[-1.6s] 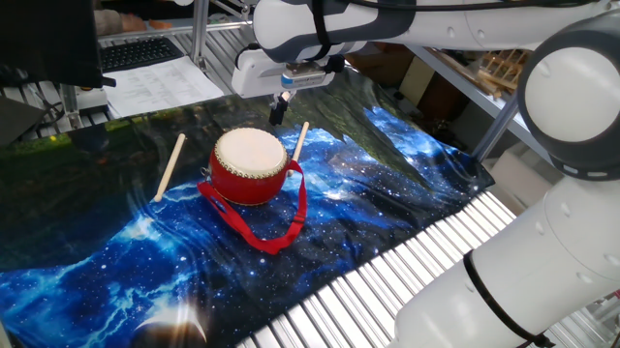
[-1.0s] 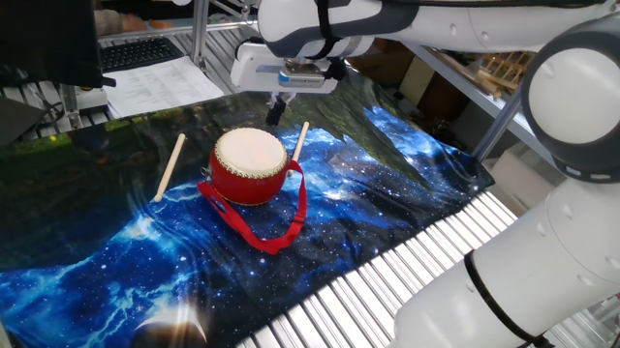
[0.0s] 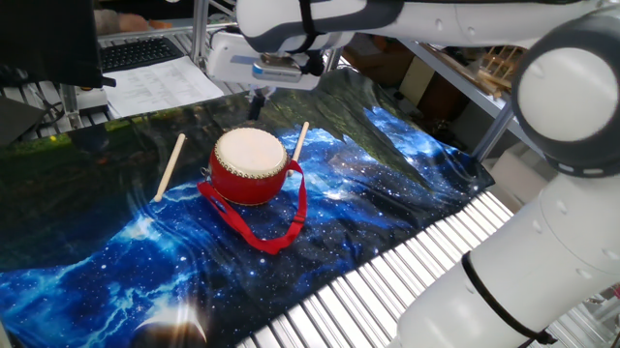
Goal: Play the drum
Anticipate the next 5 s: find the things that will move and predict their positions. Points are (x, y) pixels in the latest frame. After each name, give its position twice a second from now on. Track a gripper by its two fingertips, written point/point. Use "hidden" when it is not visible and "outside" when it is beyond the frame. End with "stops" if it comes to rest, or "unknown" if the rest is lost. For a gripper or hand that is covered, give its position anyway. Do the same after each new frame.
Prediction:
gripper: (254, 120)/(254, 120) (239, 117)/(239, 117) (227, 115)/(227, 115) (225, 115)/(225, 115) (225, 115)/(225, 115) (225, 115)/(225, 115) (225, 115)/(225, 115) (225, 114)/(225, 114) (224, 115)/(224, 115) (221, 117)/(221, 117) (216, 120)/(216, 120)

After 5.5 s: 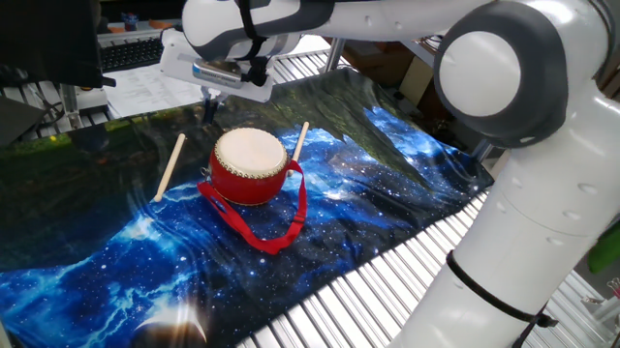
gripper: (208, 122)/(208, 122) (192, 121)/(192, 121) (185, 126)/(185, 126) (179, 127)/(179, 127) stops

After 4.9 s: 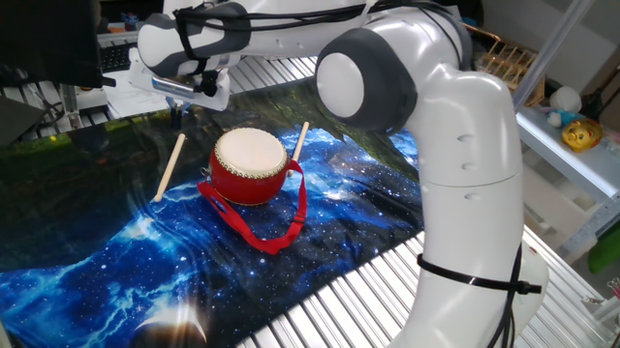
gripper: (176, 128)/(176, 128) (177, 132)/(177, 132) (174, 139)/(174, 139) (173, 143)/(173, 143) (175, 144)/(175, 144) (175, 145)/(175, 145) (175, 145)/(175, 145) (175, 145)/(175, 145) (175, 145)/(175, 145) (191, 152)/(157, 145) (190, 153)/(157, 147)

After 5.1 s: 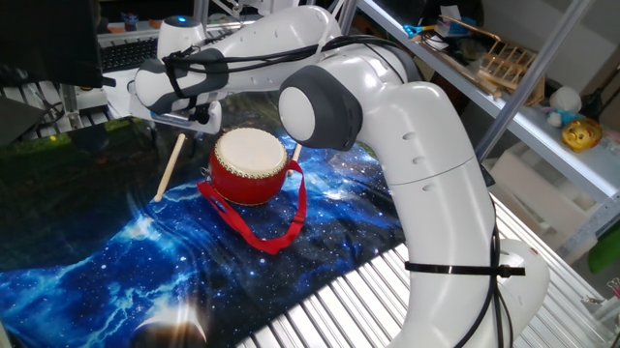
wooden drumstick: (170, 167) (170, 167) (169, 167) (168, 167) (167, 167) (167, 167) (169, 163) (173, 156) (180, 150) (183, 147) (185, 146)
gripper: (190, 153)/(156, 147) (191, 154)/(157, 148) (191, 154)/(157, 148) (191, 154)/(157, 148) (191, 154)/(157, 148) (177, 151)/(170, 149) (177, 145)/(174, 145) (181, 138)/(178, 138) (186, 133)/(183, 132) stops

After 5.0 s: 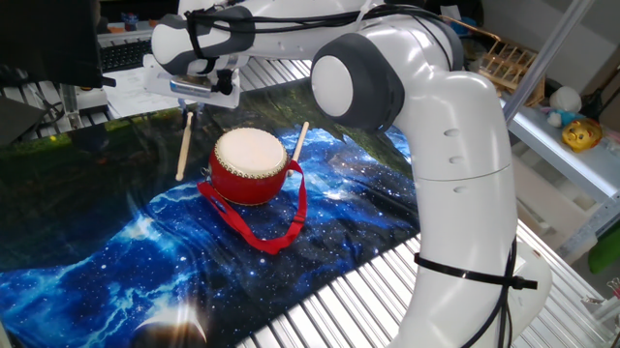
wooden drumstick: (185, 146) (182, 145) (180, 145) (181, 143) (184, 138) (198, 124) (218, 114) (233, 111) (244, 110) (248, 110) (249, 111)
gripper: (189, 130)/(187, 129) (188, 129)/(186, 128) (189, 128)/(186, 127) (190, 125)/(187, 125) (193, 121)/(190, 120) (205, 110)/(202, 109) (225, 100)/(223, 99) (237, 96)/(235, 96) (241, 95)/(238, 95) (245, 93)/(242, 93) (246, 94)/(243, 94)

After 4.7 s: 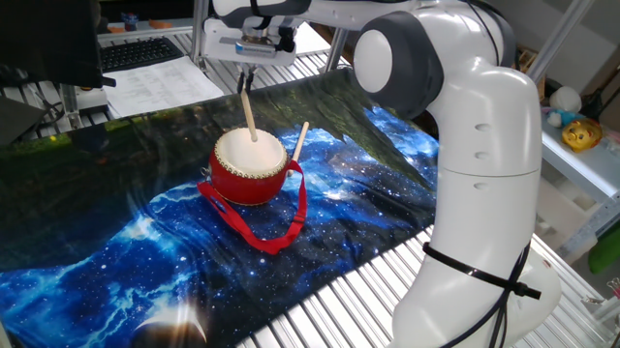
wooden drumstick: (248, 110) (249, 112) (248, 113) (247, 115) (248, 115) (246, 117) (246, 118) (248, 117) (246, 115) (235, 114) (222, 118)
gripper: (245, 94)/(242, 93) (246, 94)/(243, 94) (245, 96)/(243, 96) (243, 100)/(240, 100) (244, 97)/(242, 97) (245, 93)/(242, 93) (244, 93)/(242, 92) (246, 95)/(244, 95) (245, 97)/(243, 97) (238, 99)/(235, 98) (229, 102)/(227, 102)

